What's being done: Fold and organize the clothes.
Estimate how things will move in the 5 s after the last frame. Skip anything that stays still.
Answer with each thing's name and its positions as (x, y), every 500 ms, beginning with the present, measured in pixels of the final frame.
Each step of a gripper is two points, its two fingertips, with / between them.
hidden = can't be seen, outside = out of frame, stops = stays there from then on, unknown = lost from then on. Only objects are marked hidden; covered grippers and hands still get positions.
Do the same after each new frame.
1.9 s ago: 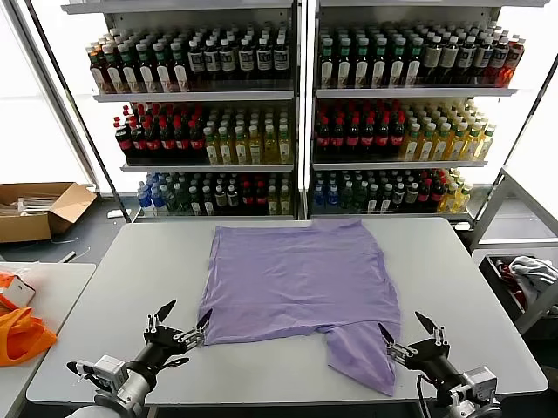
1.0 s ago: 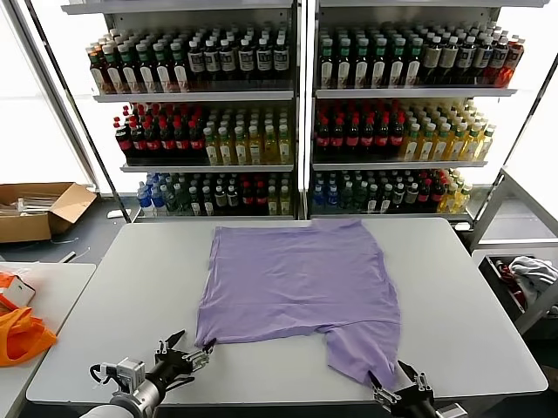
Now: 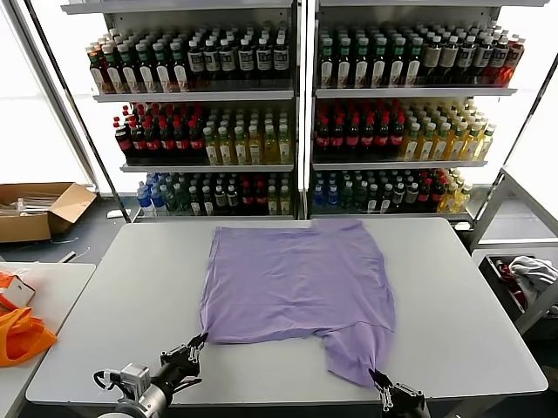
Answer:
purple T-shirt: (303, 290) (300, 294) (298, 299) (296, 293) (294, 280) (294, 280) (294, 280) (294, 280) (295, 281) (295, 294) (289, 312)
robot's left gripper: (206, 331)/(208, 332) (198, 342)/(200, 342) (196, 343)/(198, 343) (202, 311)/(204, 312) (198, 288)/(202, 289) (184, 289)/(207, 294) (189, 307)/(218, 313) (200, 311)/(213, 313) (204, 313)/(206, 314) (202, 326)/(204, 326) (185, 351)/(187, 351)
robot's right gripper: (370, 370)/(368, 371) (380, 383)/(377, 384) (382, 350)/(380, 351) (374, 296)/(372, 296) (359, 269)/(352, 270) (389, 281)/(362, 285) (404, 314)/(377, 318) (387, 322)/(380, 323) (385, 324)/(383, 324) (389, 344)/(387, 344) (385, 374)/(383, 374)

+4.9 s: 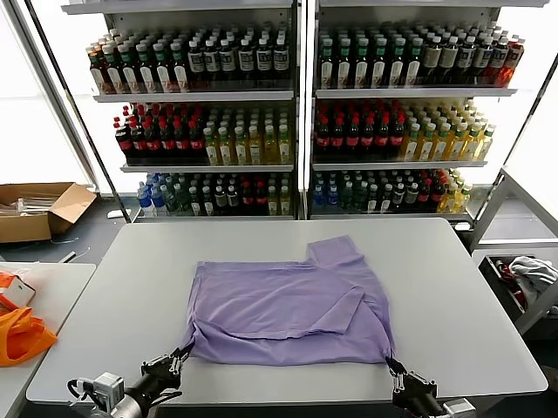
purple T-shirt: (291, 309) (282, 325) (281, 325) (281, 325) (281, 325) (281, 325) (281, 325) (281, 323) (280, 324) (280, 337) (281, 345)
robot's left gripper: (190, 346)/(192, 346) (163, 356)/(174, 358) (141, 320)/(171, 330) (170, 284)/(196, 294) (182, 266)/(207, 275) (192, 267)/(209, 273) (201, 273)/(204, 274) (200, 266)/(201, 267) (197, 270)/(198, 271) (194, 297)/(196, 298) (181, 316)/(192, 321)
robot's right gripper: (386, 369)/(384, 369) (395, 363)/(381, 366) (400, 299)/(369, 308) (378, 256)/(351, 263) (367, 248)/(342, 254) (349, 254)/(333, 258) (338, 258)/(336, 258) (340, 250)/(338, 250) (350, 255)/(348, 256) (364, 295)/(362, 295) (382, 318)/(370, 321)

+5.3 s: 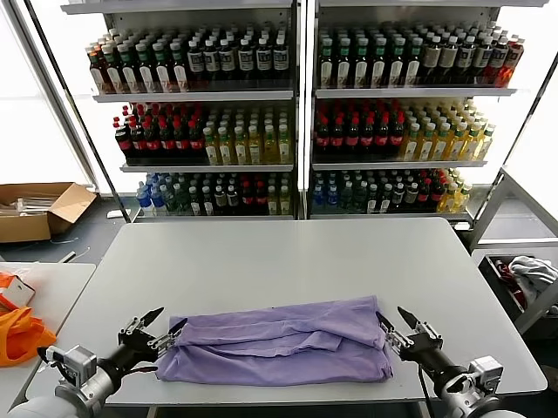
purple T-shirt: (281, 345) (281, 345) (281, 345) (266, 342) (226, 336) (186, 330) (212, 334) (225, 336) stops
robot's left gripper: (164, 307)/(187, 317) (146, 322)/(184, 324) (156, 337)/(189, 335) (179, 345)/(190, 345) (158, 328)/(161, 328) (95, 289)/(98, 289) (183, 298)/(185, 298) (226, 311)/(228, 311) (243, 310)/(245, 311) (239, 309)/(257, 316) (188, 294)/(222, 303)
robot's right gripper: (403, 306)/(377, 311) (423, 296)/(386, 303) (426, 296)/(387, 304) (427, 294)/(388, 301) (430, 290)/(391, 298) (428, 290)/(389, 297) (426, 300)/(387, 307) (420, 310)/(381, 317) (420, 312)/(381, 318) (421, 313)/(381, 320) (419, 309)/(379, 316)

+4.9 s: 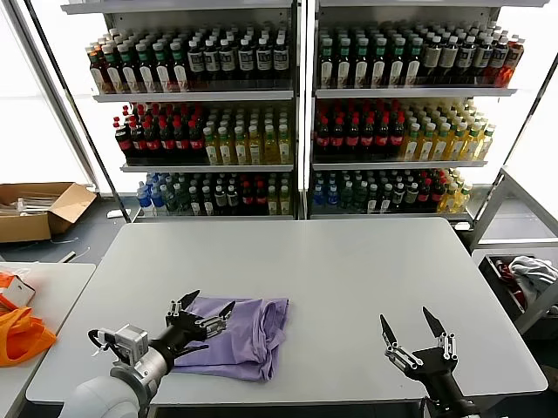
purple T-shirt: (228, 338) (228, 338) (228, 338) (231, 338) (221, 331) (140, 313) (139, 305) (212, 313) (242, 318) stops
robot's left gripper: (201, 292)/(234, 302) (163, 310)/(197, 313) (171, 320)/(195, 321) (193, 328)/(197, 328) (179, 314)/(181, 314) (102, 293)/(104, 293) (136, 274)/(138, 274) (261, 305)/(263, 304) (277, 276)/(293, 272) (214, 253)/(241, 246) (184, 253)/(212, 245)
robot's right gripper: (419, 310)/(379, 317) (421, 310)/(380, 317) (422, 312)/(381, 319) (421, 311)/(380, 318) (423, 307)/(383, 314) (423, 308)/(384, 315) (425, 312)/(386, 318) (425, 313)/(385, 319) (387, 314)/(352, 319) (318, 328)/(288, 332) (288, 339)/(276, 341)

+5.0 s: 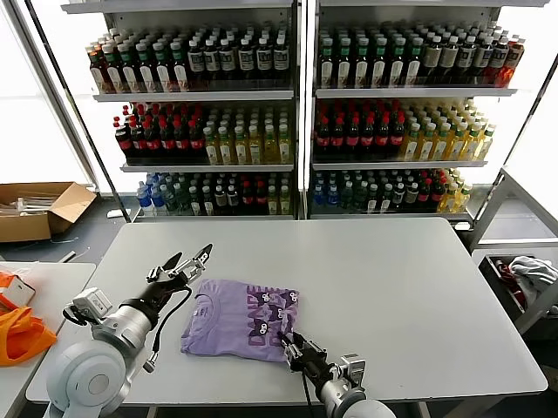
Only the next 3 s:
purple T-shirt: (242, 320) (256, 322) (299, 315) stops
robot's left gripper: (184, 253)/(212, 245) (173, 257)/(201, 248) (173, 259)/(201, 250) (172, 261)/(201, 252) (170, 269)/(199, 261) (173, 272)/(203, 264) (166, 271)/(197, 265)
robot's right gripper: (288, 339)/(276, 341) (300, 337)/(298, 338) (345, 321)/(342, 322) (368, 283)/(345, 289) (309, 288)/(279, 301) (311, 278)/(279, 291) (389, 258)/(352, 264)

